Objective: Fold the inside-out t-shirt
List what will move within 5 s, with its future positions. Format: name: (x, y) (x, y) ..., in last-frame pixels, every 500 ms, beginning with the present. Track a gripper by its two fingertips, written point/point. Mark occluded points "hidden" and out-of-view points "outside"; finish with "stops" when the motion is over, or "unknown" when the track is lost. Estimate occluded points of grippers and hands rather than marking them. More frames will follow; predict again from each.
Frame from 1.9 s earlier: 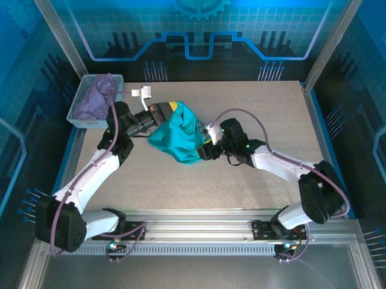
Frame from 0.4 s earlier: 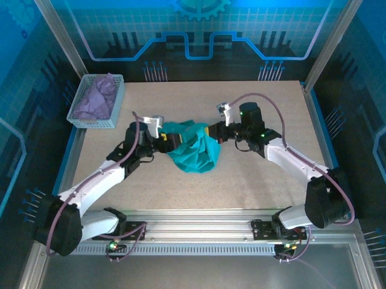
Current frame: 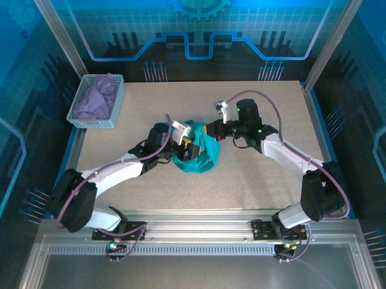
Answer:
teal t-shirt: (194, 146) (195, 147) (196, 148) (207, 132) (204, 144) (202, 153) (202, 153) (201, 153) (203, 155) stops
robot's left gripper: (193, 143)/(200, 148) (199, 139)/(199, 139) (197, 134)/(198, 134) (186, 106)/(186, 106) (173, 93)/(173, 93) (176, 111)/(176, 111) (176, 113)/(176, 113) (166, 117)/(166, 117) (164, 137)/(174, 138) (186, 145)/(192, 147) (189, 140)/(190, 141)
robot's right gripper: (203, 128)/(203, 128) (207, 128)/(213, 126) (214, 161)/(223, 157) (236, 108)/(236, 108) (235, 107)/(235, 107) (213, 147)/(219, 140) (195, 136)/(205, 123) (194, 131)/(194, 130) (192, 135)/(193, 135) stops

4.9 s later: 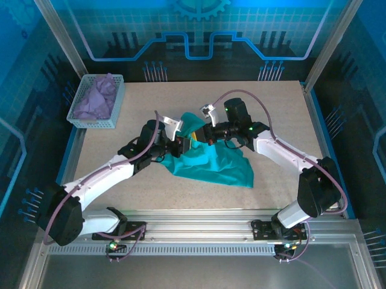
teal t-shirt: (203, 155) (204, 157) (202, 161) (198, 161) (195, 160) (193, 157) (193, 155) (187, 150) (187, 148) (189, 148) (192, 149)
robot's left gripper: (187, 141)/(191, 142) (191, 141)/(191, 141) (190, 141)/(190, 141) (186, 139)/(186, 138) (183, 134)/(183, 134) (181, 127)/(181, 127) (181, 126)/(181, 126) (176, 119)/(176, 119) (176, 118)/(176, 118) (175, 114)/(175, 114) (177, 116)/(177, 116)
robot's right gripper: (192, 135)/(192, 135) (197, 127)/(202, 124) (203, 152)/(211, 143) (196, 150)/(196, 149) (202, 150)/(205, 147) (206, 153)/(212, 146) (192, 156)/(192, 156) (202, 164)/(203, 163) (187, 153)/(190, 151) (201, 159)/(201, 159) (197, 153)/(204, 145)

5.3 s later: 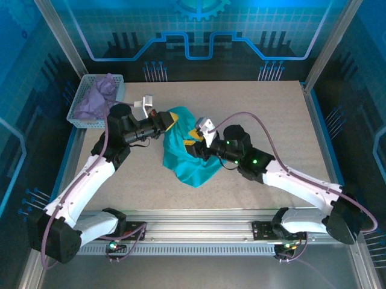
robot's left gripper: (177, 117)/(177, 117) (177, 117)/(177, 117) (177, 118)/(177, 117) (173, 121)/(175, 120) (169, 136)/(179, 137) (174, 130)/(182, 132) (181, 133)/(182, 133) (185, 138)/(185, 138) (185, 140)/(185, 140) (172, 144)/(181, 152) (159, 128)/(176, 134)
robot's right gripper: (184, 142)/(190, 134) (184, 139)/(184, 139) (186, 133)/(186, 133) (183, 124)/(183, 124) (178, 123)/(178, 123) (177, 125)/(177, 125) (193, 129)/(199, 124) (196, 134)/(203, 131) (195, 132)/(196, 132) (201, 126)/(201, 126) (200, 127)/(200, 127)

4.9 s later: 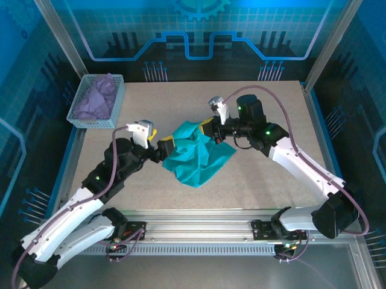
robot's left gripper: (157, 131)/(172, 137) (177, 130)/(189, 137) (193, 136)/(193, 136) (194, 135)/(194, 135) (188, 133)/(188, 133) (169, 138)/(179, 140) (185, 143)/(189, 146) (191, 143)/(191, 143) (187, 139)/(187, 139) (180, 140)/(181, 140) (198, 144)/(198, 144)
robot's right gripper: (200, 127)/(200, 127) (200, 131)/(200, 131) (208, 130)/(215, 126) (203, 153)/(210, 146) (193, 147)/(193, 147) (192, 140)/(192, 140) (193, 140)/(193, 140) (194, 140)/(194, 140) (195, 161)/(202, 152) (206, 146)/(207, 146) (209, 152)/(216, 141)

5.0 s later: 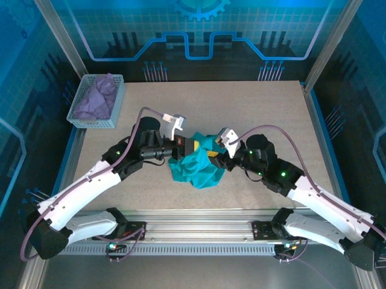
robot's left gripper: (198, 144)/(198, 144) (199, 145)/(199, 145) (197, 143)/(198, 143) (178, 144)/(186, 146) (182, 150)/(191, 152) (186, 148)/(196, 151) (186, 144)/(190, 146) (184, 142)/(184, 142) (176, 158)/(176, 158) (171, 180)/(175, 178) (177, 183)/(187, 183)
robot's right gripper: (209, 152)/(217, 141) (198, 155)/(203, 146) (203, 147)/(203, 147) (210, 144)/(210, 144) (210, 145)/(210, 145) (211, 145)/(211, 145) (211, 144)/(211, 144) (213, 144)/(213, 144) (211, 158)/(211, 158) (210, 185)/(211, 184) (210, 186)/(211, 185)

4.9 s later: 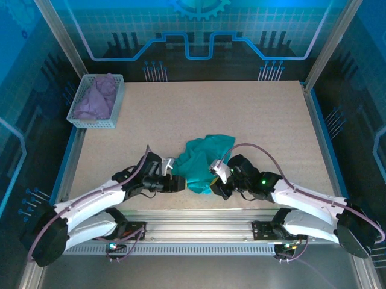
teal t-shirt: (203, 164) (202, 163) (202, 162) (202, 162) (203, 164) (204, 167) (202, 167) (203, 167) (198, 127) (193, 155) (195, 157)
robot's left gripper: (177, 186)/(186, 185) (190, 175)/(193, 175) (192, 151)/(193, 151) (188, 158)/(188, 158) (190, 164)/(190, 164) (198, 178)/(203, 179) (164, 156)/(177, 152) (178, 162)/(179, 162) (178, 120)/(178, 120) (175, 146)/(175, 146) (170, 151)/(170, 151)
robot's right gripper: (210, 186)/(211, 185) (211, 185)/(212, 184) (214, 178)/(214, 177) (212, 183)/(217, 174) (206, 186)/(207, 183) (227, 152)/(234, 148) (200, 142)/(210, 138) (193, 150)/(193, 150) (215, 99)/(215, 99) (223, 147)/(234, 142) (182, 139)/(193, 133)

